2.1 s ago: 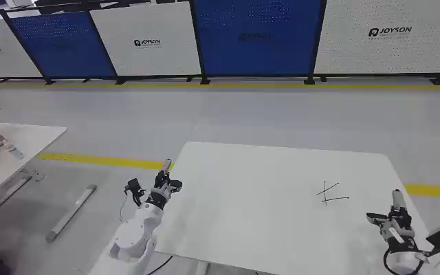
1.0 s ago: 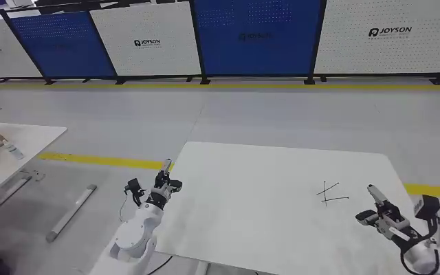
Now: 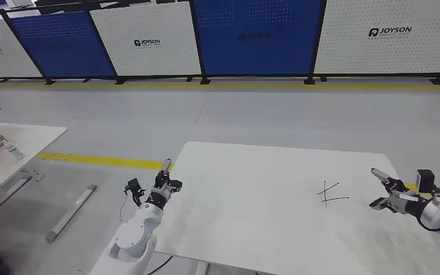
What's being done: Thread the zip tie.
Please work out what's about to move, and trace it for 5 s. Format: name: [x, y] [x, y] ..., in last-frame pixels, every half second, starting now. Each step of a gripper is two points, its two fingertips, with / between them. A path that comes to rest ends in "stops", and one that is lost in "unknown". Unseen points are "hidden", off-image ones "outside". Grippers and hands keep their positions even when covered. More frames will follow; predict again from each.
robot's right gripper: [373, 169]/[372, 202] [373, 169]/[372, 202] [368, 166]/[375, 201] [359, 169]/[371, 203] [347, 179]/[370, 205] [345, 184]/[373, 204] [341, 191]/[362, 206] [341, 192]/[360, 208] [338, 188]/[358, 206] [338, 192]/[351, 203] [339, 192]/[349, 201]

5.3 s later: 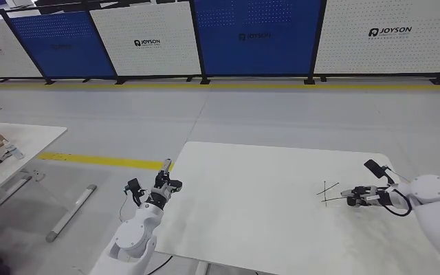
black zip tie: [335, 199] [336, 198] [337, 197] [332, 193] [325, 192] [321, 199] [318, 202] [313, 203] [308, 205] [302, 206] [303, 204]
robot's left gripper: [177, 181]/[168, 158] [177, 181]/[168, 158] [177, 181]/[168, 158] [177, 181]/[168, 158] [177, 181]/[168, 158] [177, 181]/[168, 158] [177, 181]/[168, 158] [177, 181]/[168, 158] [177, 181]/[168, 158] [178, 177]/[171, 156] [210, 196]/[221, 185]
robot's right gripper: [340, 193]/[347, 200] [343, 197]/[344, 198] [343, 195]/[343, 195] [339, 188]/[339, 189] [334, 190]/[334, 190] [333, 199]/[332, 199] [331, 196]/[331, 196] [331, 208]/[330, 208] [330, 205]/[330, 205] [315, 207]/[315, 207] [315, 207]/[315, 207]

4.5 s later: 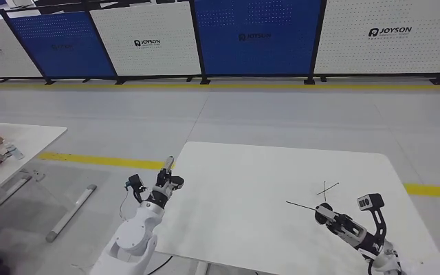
black zip tie: [302, 206] [303, 204] [303, 202] [300, 200] [281, 200] [269, 203] [258, 206] [252, 205] [246, 208] stops
robot's left gripper: [178, 177]/[171, 156] [210, 196]/[221, 185] [216, 209]/[231, 210] [218, 205]/[228, 198] [224, 203]/[231, 190] [228, 208]/[230, 188] [230, 211]/[232, 191] [242, 221]/[242, 201] [244, 213]/[243, 192] [245, 212]/[242, 191] [248, 208]/[247, 196]
robot's right gripper: [315, 207]/[315, 207] [315, 207]/[315, 207] [315, 207]/[315, 207] [314, 199]/[313, 199] [295, 200]/[295, 200] [276, 205]/[276, 205] [269, 205]/[269, 206] [263, 204]/[262, 204] [255, 207]/[255, 207] stops

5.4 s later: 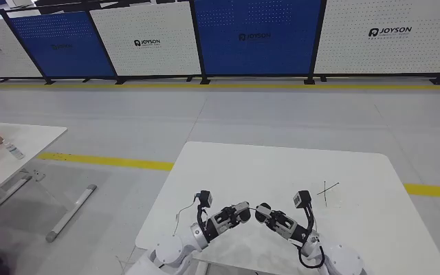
black zip tie: [245, 208] [245, 208] [245, 208] [245, 208] [243, 207] [228, 206] [226, 199] [211, 182] [209, 175] [213, 179] [217, 185]
robot's left gripper: [249, 207]/[249, 201] [248, 205]/[248, 204] [249, 207]/[249, 204] [249, 206]/[249, 206] [248, 206]/[248, 206] [232, 204]/[232, 204] [232, 201]/[232, 200] [213, 176]/[213, 176] [212, 174]/[212, 174] [200, 160]/[200, 160] [219, 179]/[219, 179]
robot's right gripper: [256, 207]/[255, 207] [256, 207]/[255, 207] [256, 207]/[255, 207] [256, 207]/[255, 207] [256, 205]/[254, 209] [286, 201]/[273, 214] stops

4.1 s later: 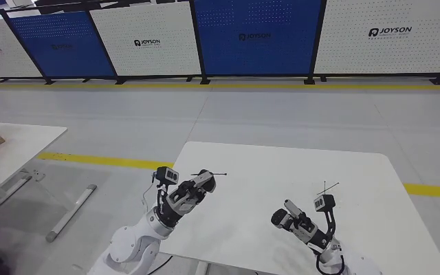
black zip tie: [209, 174] [214, 180] [218, 186] [223, 192] [221, 185] [212, 176] [209, 173] [218, 183] [224, 194] [229, 198] [233, 200]
robot's left gripper: [213, 171]/[212, 171] [200, 160]/[200, 160] [223, 184]/[222, 184] [227, 190]/[227, 190] [230, 190]/[230, 190] [211, 166]/[211, 166] [213, 171]/[213, 170] [224, 181]/[224, 181] [229, 192]/[229, 192] [232, 189]/[232, 189] [236, 191]/[236, 191]

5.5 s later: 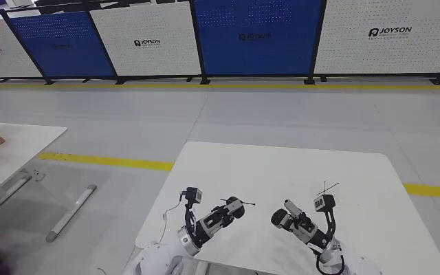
black zip tie: [238, 202] [239, 202] [243, 206] [245, 208] [252, 211] stops
robot's left gripper: [243, 200]/[242, 199] [243, 199]/[243, 198] [249, 206]/[249, 206] [252, 207]/[252, 207] [258, 209]/[258, 209] stops
robot's right gripper: [286, 201]/[273, 214] [286, 201]/[273, 214] [286, 201]/[273, 214] [286, 201]/[273, 214] [286, 199]/[275, 212] [293, 184]/[297, 203] [297, 186]/[306, 205] [295, 193]/[318, 206] [305, 194]/[330, 204] [312, 193]/[341, 197] [311, 183]/[342, 190]

